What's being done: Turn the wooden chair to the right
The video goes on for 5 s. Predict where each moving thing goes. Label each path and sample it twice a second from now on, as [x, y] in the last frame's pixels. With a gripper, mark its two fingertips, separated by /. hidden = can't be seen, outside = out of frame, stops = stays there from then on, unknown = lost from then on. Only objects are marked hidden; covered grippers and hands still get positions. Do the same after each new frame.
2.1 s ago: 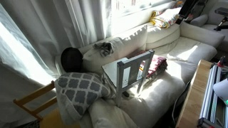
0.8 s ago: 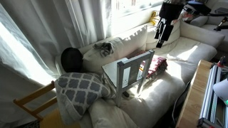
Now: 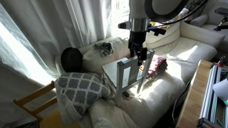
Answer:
small grey wooden chair: [128, 74] [128, 74] [127, 73] [127, 73] [128, 72] [129, 69] [129, 67] [131, 64] [136, 60] [138, 58] [136, 61]
gripper: [132, 57]/[140, 65] [125, 60]/[132, 68] [125, 64]/[131, 71] [126, 66]/[128, 68] [127, 63]/[129, 65] [128, 58]/[130, 60] [128, 54]/[129, 56] [126, 47]/[127, 50] [131, 35]/[131, 38] [131, 42]/[131, 45] [131, 46]/[131, 49]

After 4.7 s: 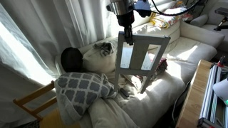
small grey wooden chair: [138, 59] [135, 62] [132, 63] [129, 62] [128, 65] [127, 68] [126, 69] [125, 67] [125, 69] stops
gripper: [131, 42]/[131, 45] [129, 47]/[128, 49] [126, 43]/[124, 46] [121, 39]/[119, 42] [120, 41]/[117, 43] [120, 46]/[116, 48] [121, 44]/[118, 46] [121, 42]/[118, 44] [121, 43]/[119, 45] [122, 48]/[119, 50] [122, 41]/[111, 47]

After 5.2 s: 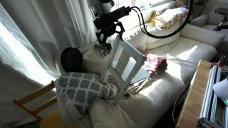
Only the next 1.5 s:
gripper: [122, 40]/[109, 47] [119, 38]/[106, 44] [128, 23]/[115, 28] [140, 24]/[130, 27]

